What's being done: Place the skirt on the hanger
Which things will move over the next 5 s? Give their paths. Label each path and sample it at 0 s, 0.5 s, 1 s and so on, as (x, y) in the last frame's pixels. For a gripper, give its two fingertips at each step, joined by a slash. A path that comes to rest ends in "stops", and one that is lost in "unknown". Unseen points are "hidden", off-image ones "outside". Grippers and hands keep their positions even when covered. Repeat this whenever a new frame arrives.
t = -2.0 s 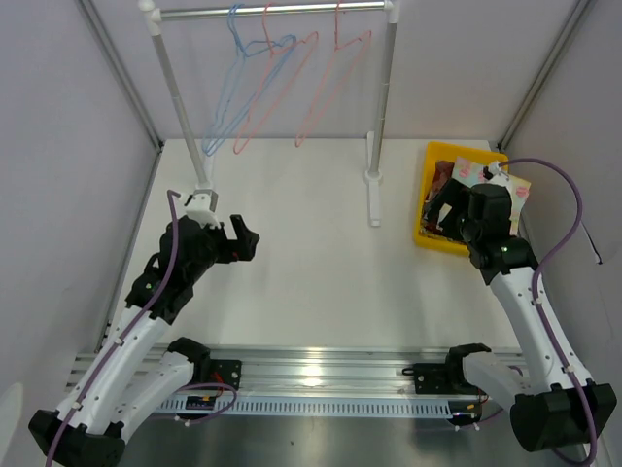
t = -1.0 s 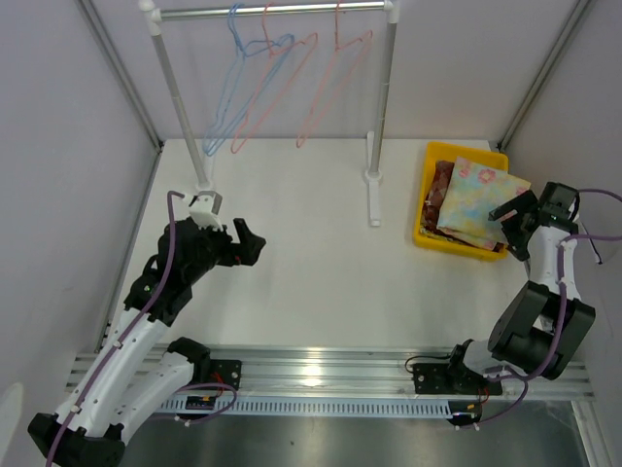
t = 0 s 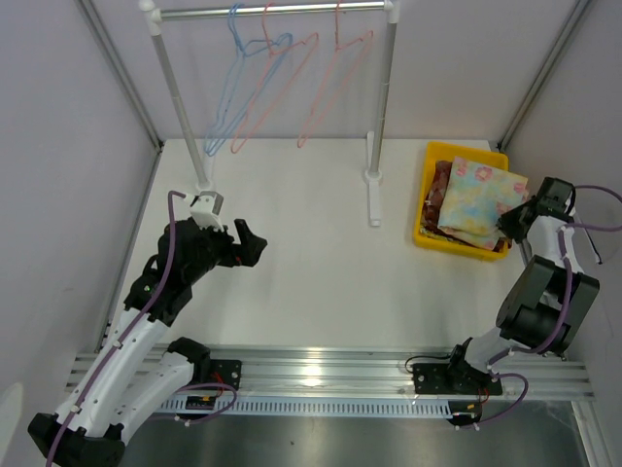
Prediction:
pastel floral skirt: (481, 200) (473, 199) (354, 236) (348, 260) (346, 261) (346, 261) (346, 261) (347, 266) (340, 270) (341, 273) (346, 276)
robot's left gripper: (234, 238)/(265, 241) (234, 238)/(264, 241) (236, 243)/(266, 243) (250, 281)/(276, 274) (250, 279)/(271, 271) (231, 280)/(251, 268) (240, 288)/(258, 277) (262, 289)/(283, 280) (272, 288)/(292, 280) (285, 287)/(302, 282) (283, 276)/(300, 273)
robot's right gripper: (500, 225)/(501, 226) (451, 147)/(451, 147) (359, 225)/(359, 225) (330, 309)/(353, 305) (301, 266)/(322, 260) (277, 272)/(297, 260) (299, 262)/(299, 262) (316, 227)/(316, 227) (367, 259)/(367, 259) (387, 278)/(387, 278) (393, 288)/(393, 288)

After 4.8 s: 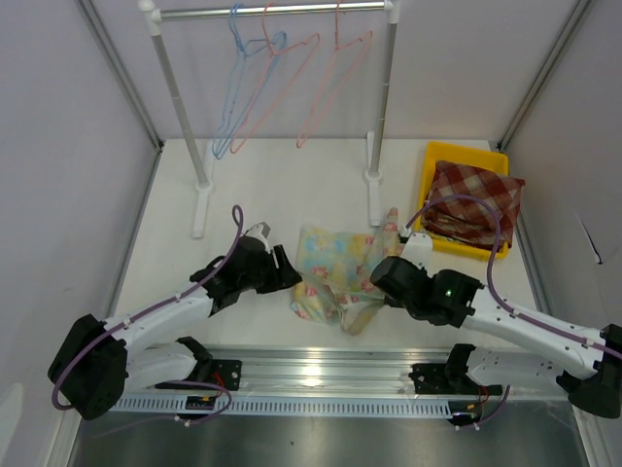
pastel floral skirt: (344, 274) (348, 278) (349, 281) (349, 285) (356, 293) (360, 297) (360, 297) (361, 295) (349, 287) (337, 281) (338, 283)
robot's left gripper: (283, 282)/(300, 278) (282, 279)/(297, 277) (295, 303)/(311, 305) (293, 331)/(310, 336) (283, 341)/(302, 347) (280, 335)/(306, 345) (276, 336)/(301, 337) (301, 341)/(309, 341) (280, 302)/(280, 302) (266, 294)/(266, 294) (266, 306)/(271, 303)
robot's right gripper: (391, 288)/(391, 288) (396, 288)/(396, 288) (398, 288)/(398, 288) (399, 291)/(399, 291) (401, 298)/(420, 302) (406, 312)/(434, 319) (410, 320)/(426, 326) (404, 320)/(429, 329) (397, 314)/(426, 324) (370, 326)/(399, 332) (383, 336)/(383, 336)

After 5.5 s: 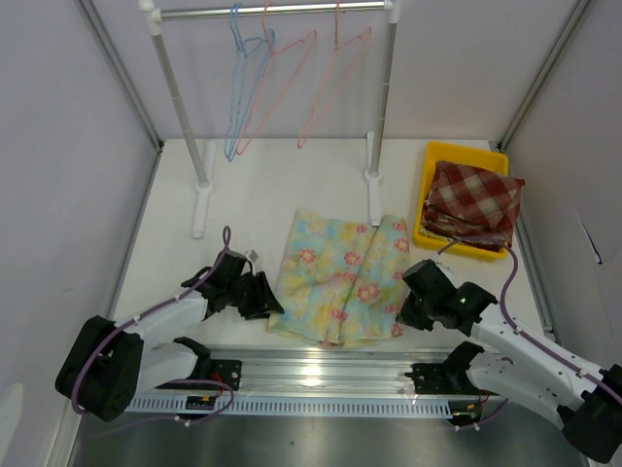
pastel floral skirt: (342, 280) (345, 253) (329, 192) (307, 189) (304, 238) (303, 249) stops
robot's left gripper: (273, 315)/(282, 311) (284, 307)/(284, 307) (259, 158)/(259, 158) (245, 165)/(245, 165) (244, 280)/(249, 275) (212, 251)/(233, 239) (199, 148)/(230, 142) (224, 99)/(253, 93) (228, 91)/(247, 88) (230, 88)/(241, 86) (238, 83)/(238, 83)
robot's right gripper: (399, 318)/(399, 318) (390, 270)/(390, 270) (372, 124)/(372, 124) (364, 181)/(364, 181) (371, 296)/(374, 297) (368, 270)/(390, 277) (376, 241)/(400, 248) stops

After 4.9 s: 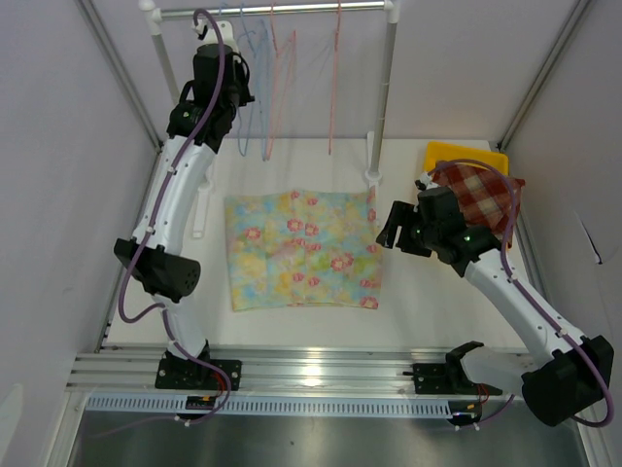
blue wire hanger: (236, 83) (225, 80) (219, 87) (223, 148) (266, 209) (312, 262) (311, 255) (302, 227) (283, 213) (251, 219) (228, 212)
blue wire hanger: (259, 83) (248, 87) (251, 86) (253, 86) (259, 98) (269, 116) (280, 134) (288, 145) (291, 152) (282, 151) (277, 133)
pink wire hanger: (279, 84) (279, 84) (281, 84) (280, 84) (284, 96) (294, 117) (317, 153) (319, 163) (315, 157) (314, 150) (297, 134)
pink wire hanger: (334, 81) (339, 81) (336, 81) (338, 81) (344, 92) (357, 117) (372, 148) (372, 146) (375, 144) (372, 135) (368, 124)
white and metal clothes rack: (280, 102) (280, 102) (280, 102) (280, 102) (284, 110) (292, 130) (306, 168) (308, 171) (308, 171) (306, 168) (298, 152)
robot's left gripper: (239, 84)/(239, 84) (223, 75)/(223, 75) (211, 85)/(211, 85) (216, 148)/(216, 148) (256, 235)/(256, 235) (305, 273)/(305, 273) (300, 267)/(300, 267) (277, 233)/(277, 233) (264, 230)/(264, 230) (232, 246)/(232, 246) (217, 230)/(217, 230)
robot's right gripper: (379, 239)/(402, 244) (379, 239)/(402, 244) (380, 242)/(403, 246) (382, 242)/(405, 246) (383, 247)/(406, 250) (372, 262)/(396, 262) (371, 247)/(396, 247) (368, 243)/(393, 244) (379, 238)/(405, 241) (390, 240)/(415, 245) (384, 207)/(406, 212)

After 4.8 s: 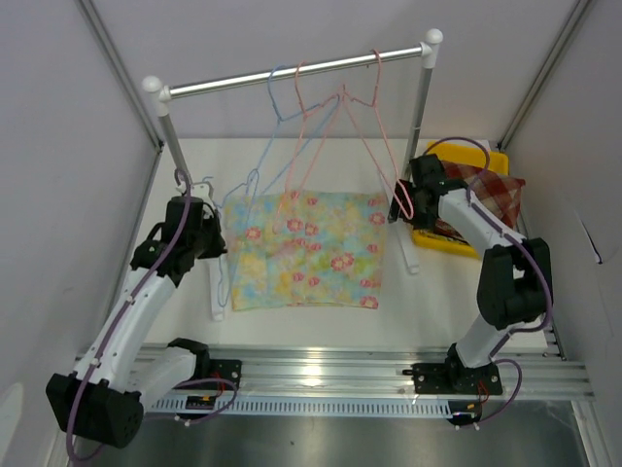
blue wire hanger: (231, 226) (220, 179) (221, 143) (257, 165) (284, 220) (317, 279) (325, 311) (323, 310) (322, 306) (318, 293) (313, 277)
blue wire hanger: (284, 142) (263, 111) (266, 90) (268, 92) (271, 92) (268, 87) (271, 91) stops
pink wire hanger: (306, 146) (276, 108) (288, 91) (285, 89) (292, 88) (286, 85) (288, 89) stops
pink wire hanger: (377, 137) (346, 95) (345, 88) stops
white and metal clothes rack: (302, 162) (290, 129) (281, 109) stops
robot's left gripper: (222, 243)/(222, 243) (212, 195)/(212, 195) (214, 158)/(214, 158) (246, 182)/(246, 182) (272, 233)/(272, 233) (301, 288)/(301, 288) (307, 309)/(307, 309) (309, 305)/(309, 305) (306, 303)/(306, 303) (304, 289)/(304, 289) (296, 275)/(296, 275)
robot's right gripper: (391, 221)/(414, 227) (373, 202)/(393, 208) (365, 180)/(384, 187) (374, 181)/(395, 189) (383, 214)/(406, 222) (374, 256)/(397, 259) (376, 292)/(395, 294) (368, 303)/(385, 305) (366, 303)/(375, 305) (374, 286)/(376, 287) (386, 268)/(388, 268)

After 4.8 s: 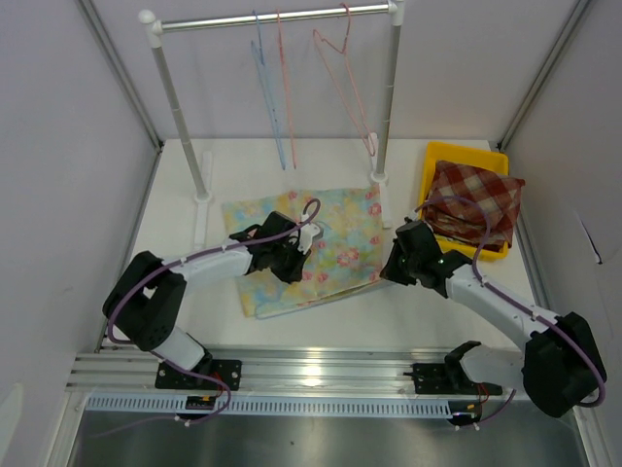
pastel floral skirt: (305, 247) (314, 243) (322, 242) (320, 240) (323, 242) (325, 243) (325, 244) (325, 244) (325, 246) (326, 249) (327, 252)
blue wire hanger: (315, 279) (309, 272) (305, 264) (306, 253) (311, 238) (311, 229) (313, 233) stops
robot's left gripper: (300, 278)/(300, 278) (289, 270)/(289, 270) (283, 263)/(283, 263) (280, 250)/(280, 250) (289, 239)/(289, 239) (292, 227)/(292, 227) (294, 237)/(294, 237) stops
robot's right gripper: (382, 274)/(384, 274) (398, 263)/(399, 264) (409, 269)/(410, 270) (407, 271)/(408, 272) (399, 289)/(400, 290) (400, 292)/(409, 295) (346, 285)/(370, 283) (267, 303)/(288, 294) (262, 302)/(271, 298) (275, 310)/(277, 310) (283, 320)/(285, 319)

